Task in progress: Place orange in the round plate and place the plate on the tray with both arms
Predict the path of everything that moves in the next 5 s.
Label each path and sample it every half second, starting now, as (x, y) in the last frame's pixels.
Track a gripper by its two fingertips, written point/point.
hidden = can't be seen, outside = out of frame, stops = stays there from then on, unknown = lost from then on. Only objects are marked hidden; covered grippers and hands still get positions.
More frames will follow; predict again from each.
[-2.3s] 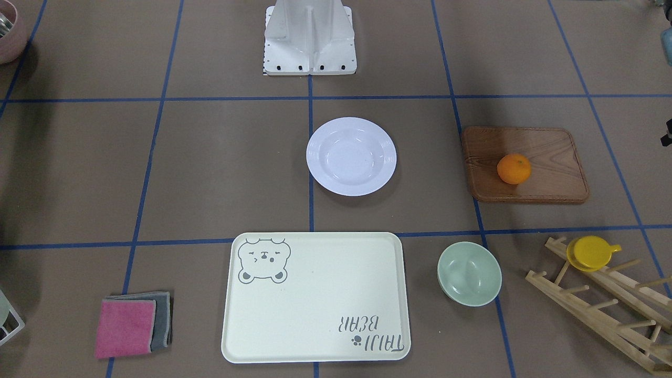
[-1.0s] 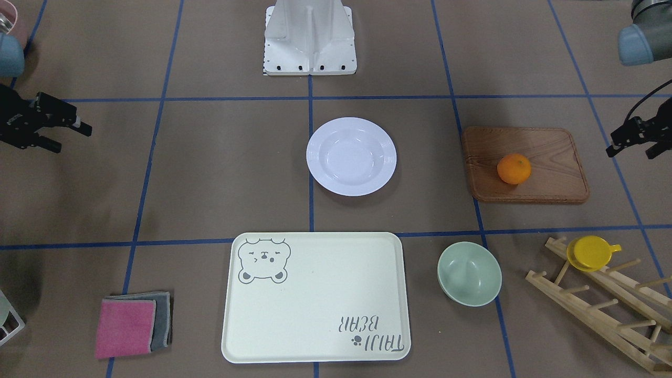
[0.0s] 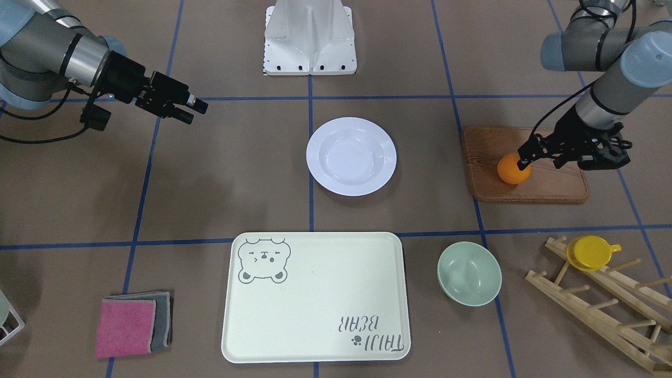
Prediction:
orange: (514, 169) (514, 169) (514, 169) (514, 169) (511, 170) (508, 170) (476, 172) (422, 166) (385, 161) (367, 161) (367, 161)
robot's left gripper: (556, 165)/(523, 166) (541, 164)/(508, 165) (536, 163)/(503, 165) (535, 165)/(502, 167) (530, 165)/(500, 167) (521, 165)/(495, 167) (492, 165)/(467, 167) (430, 160)/(403, 164) (395, 152)/(368, 156) (388, 151)/(357, 155) (394, 148)/(361, 152)
robot's right gripper: (206, 109)/(192, 120) (242, 104)/(229, 116) (255, 100)/(242, 112) (256, 100)/(243, 112) (257, 100)/(243, 112) (256, 104)/(243, 116) (279, 118)/(265, 129) (299, 125)/(283, 137) (306, 129)/(289, 140) (310, 132)/(293, 143) (316, 133)/(299, 143)

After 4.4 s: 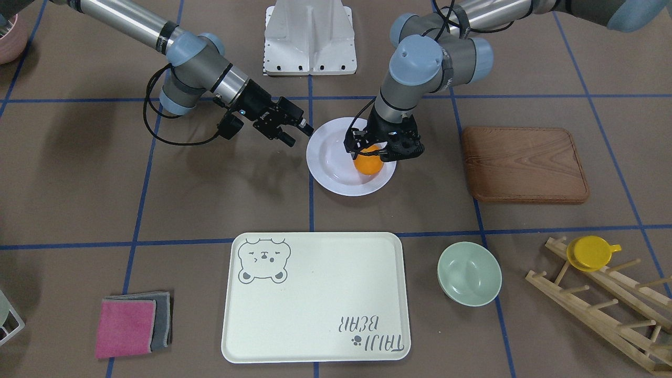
orange: (368, 161) (367, 161) (367, 161) (366, 162) (370, 162) (380, 167) (382, 181) (383, 195) (362, 230) (337, 269) (319, 295)
white round plate: (352, 156) (352, 156) (352, 156) (352, 156) (355, 157) (364, 159) (363, 171) (362, 183) (345, 215) (324, 250) (310, 275)
robot's left gripper: (387, 151)/(358, 155) (392, 148)/(359, 152) (410, 146)/(376, 149) (414, 146)/(380, 149) (415, 146)/(381, 148) (431, 147)/(397, 148) (443, 148)/(408, 148) (466, 148)/(431, 148) (508, 156)/(471, 152) (513, 157)/(475, 154) (514, 157)/(476, 154)
robot's right gripper: (309, 132)/(293, 143) (315, 133)/(297, 143) (325, 133)/(308, 143) (329, 136)/(312, 145) (332, 139)/(318, 147) (339, 144)/(334, 148) (337, 146)/(336, 147) (332, 159)/(331, 160) (306, 212)/(306, 212) (290, 238)/(290, 237) (296, 231)/(288, 229)

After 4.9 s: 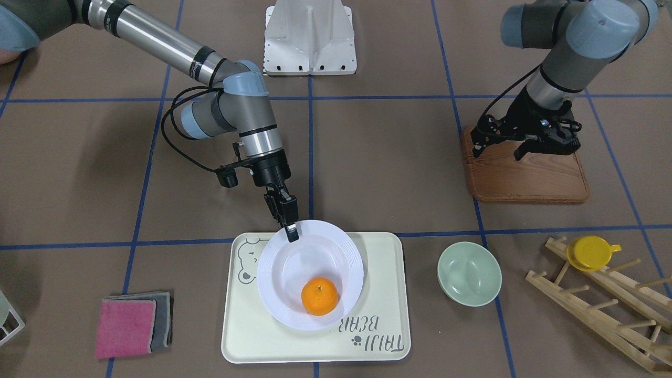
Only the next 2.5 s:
robot's left gripper: (514, 157)/(476, 154) (515, 157)/(477, 154) (532, 158)/(493, 154) (630, 153)/(587, 146) outside/(644, 142) outside/(650, 141)
robot's right gripper: (291, 238)/(289, 237) (285, 202)/(258, 203) (203, 177)/(166, 188) (116, 198)/(71, 213) (1, 193)/outside outside

